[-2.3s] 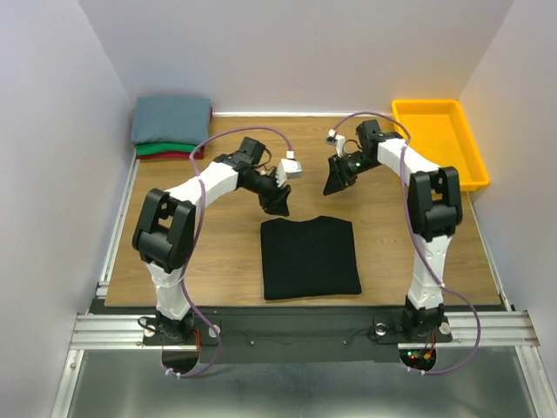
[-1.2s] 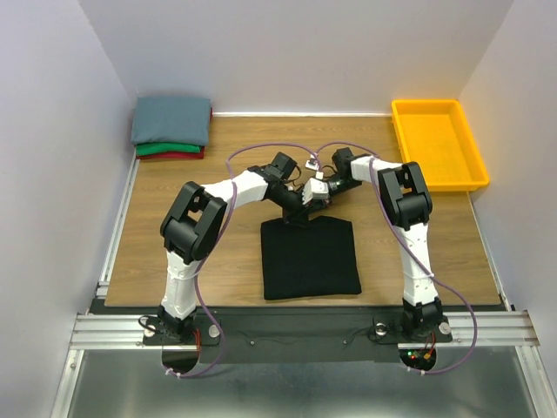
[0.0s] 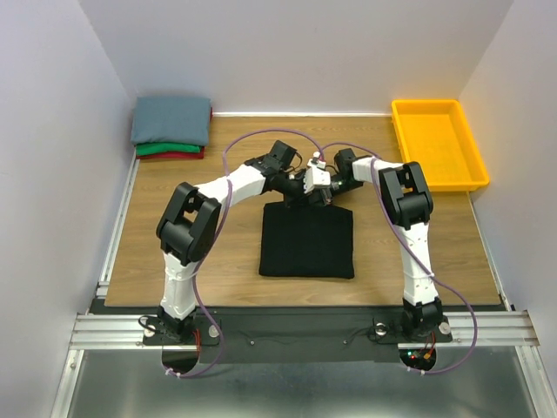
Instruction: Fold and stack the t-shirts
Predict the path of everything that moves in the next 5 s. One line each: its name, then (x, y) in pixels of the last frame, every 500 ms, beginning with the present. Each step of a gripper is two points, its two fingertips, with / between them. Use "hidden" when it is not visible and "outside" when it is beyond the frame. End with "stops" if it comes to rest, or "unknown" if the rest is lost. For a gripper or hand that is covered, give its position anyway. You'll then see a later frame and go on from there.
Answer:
folded black t-shirt: (307, 241) (313, 220) (315, 214) (318, 220) (322, 229) stops
left gripper: (293, 208)/(305, 207) (286, 201)/(297, 199) (277, 194)/(289, 188) (282, 203)/(295, 199) (290, 217)/(304, 214) (282, 200)/(291, 197) (280, 203)/(288, 200) stops
right gripper: (312, 204)/(319, 206) (327, 186)/(335, 188) (336, 177)/(346, 177) (345, 179)/(355, 178) (355, 183)/(365, 182) (352, 192)/(362, 192) (352, 197)/(360, 198) stops

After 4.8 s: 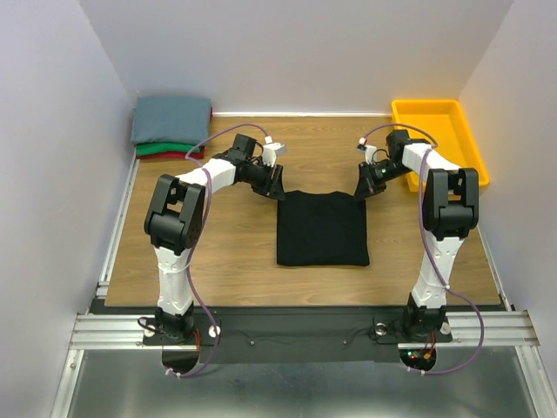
folded black t-shirt: (322, 229) (322, 229) (322, 225) (319, 217) (317, 208) stops
left gripper: (280, 200)/(285, 199) (281, 203)/(284, 201) (282, 192)/(285, 190) (280, 190)/(283, 187) (268, 168)/(277, 164) (299, 182)/(307, 178) (305, 200)/(313, 196) (308, 217)/(316, 212) (291, 213)/(300, 208) (300, 225)/(309, 221) (276, 216)/(285, 210)
right gripper: (355, 198)/(359, 199) (355, 198)/(359, 199) (364, 199)/(368, 200) (358, 192)/(362, 194) (353, 163)/(362, 166) (330, 182)/(337, 185) (323, 194)/(330, 199) (318, 203)/(325, 212) (328, 202)/(337, 212) (329, 214)/(337, 224) (331, 207)/(339, 219)

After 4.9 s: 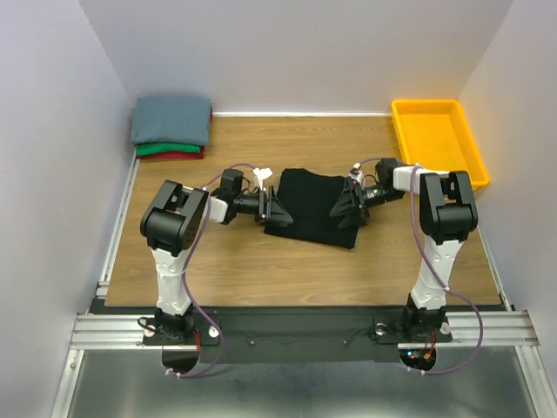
folded black t-shirt: (315, 207) (323, 197) (323, 197) (323, 197) (322, 196) (317, 194) (310, 189) (294, 172) (252, 140) (230, 125) (224, 118)
left gripper: (286, 226)/(294, 220) (246, 189)/(259, 182) (217, 180)/(229, 171) (229, 194)/(243, 185) (249, 206)/(263, 197) (261, 202)/(270, 192) (265, 190)/(271, 180) (260, 158)/(264, 152) (235, 107)/(239, 104) (220, 90)/(224, 87) (216, 82)/(220, 79)
right gripper: (330, 215)/(339, 227) (332, 184)/(340, 198) (286, 216)/(299, 226) (281, 223)/(292, 230) (283, 219)/(292, 224) (279, 208)/(287, 212) (273, 198)/(283, 206) (279, 183)/(292, 200) (308, 170)/(320, 191) (307, 172)/(319, 195) (307, 172)/(319, 195)

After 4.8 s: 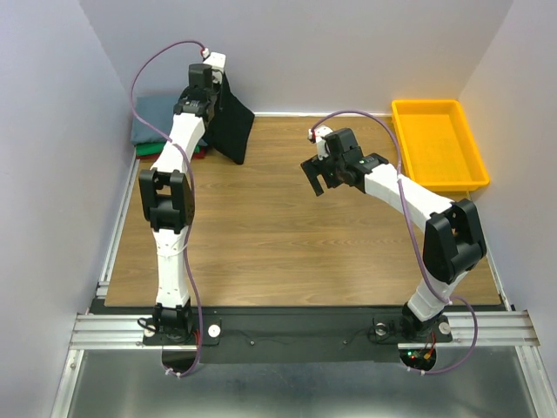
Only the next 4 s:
folded black t-shirt: (226, 123) (220, 110) (211, 99) (193, 100) (176, 113) stops
left gripper: (218, 87)/(223, 84) (213, 74)/(217, 71) (202, 63)/(206, 60) (170, 71)/(174, 68) (144, 102)/(147, 96) (138, 108)/(141, 98) (123, 109)/(128, 103) (130, 119)/(135, 113) (129, 127)/(134, 119)

